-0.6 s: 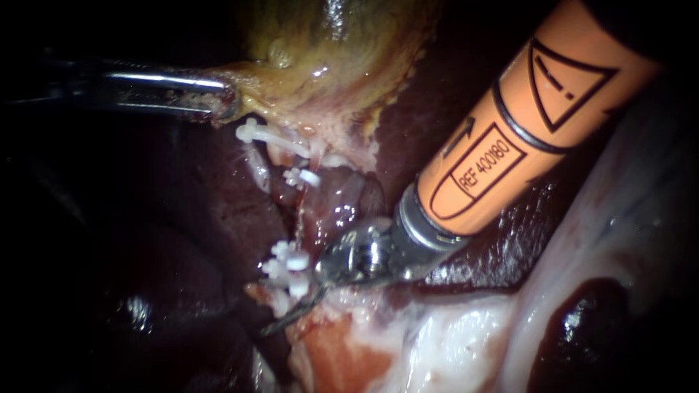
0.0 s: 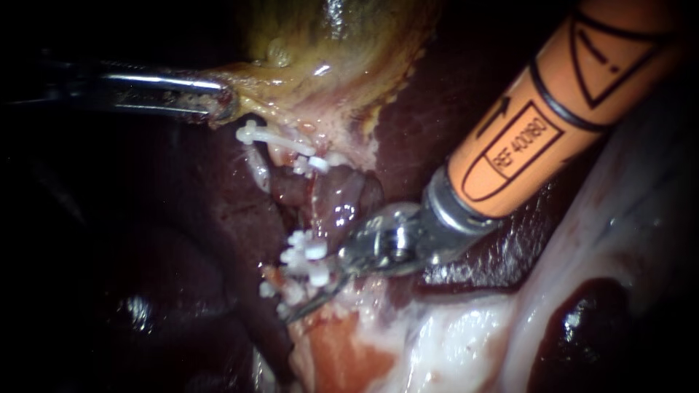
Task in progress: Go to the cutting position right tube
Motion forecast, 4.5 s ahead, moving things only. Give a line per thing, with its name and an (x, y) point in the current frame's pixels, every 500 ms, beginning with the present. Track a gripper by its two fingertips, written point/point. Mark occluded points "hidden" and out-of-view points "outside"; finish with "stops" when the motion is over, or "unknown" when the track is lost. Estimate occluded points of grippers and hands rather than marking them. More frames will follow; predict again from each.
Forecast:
thin red tube with white clips: (312, 216) (320, 215) (327, 214) (335, 215) (336, 218) (329, 221) (328, 223) (325, 223) (318, 223) (313, 223)
right gripper (scissors): (283, 281)/(282, 322) (297, 270)/(296, 312) (311, 260)/(311, 301) (326, 246)/(327, 289) (340, 224)/(344, 271) (350, 206)/(357, 256) (335, 201)/(338, 249) (290, 201)/(288, 247) (257, 203)/(254, 251) (250, 204)/(247, 253)

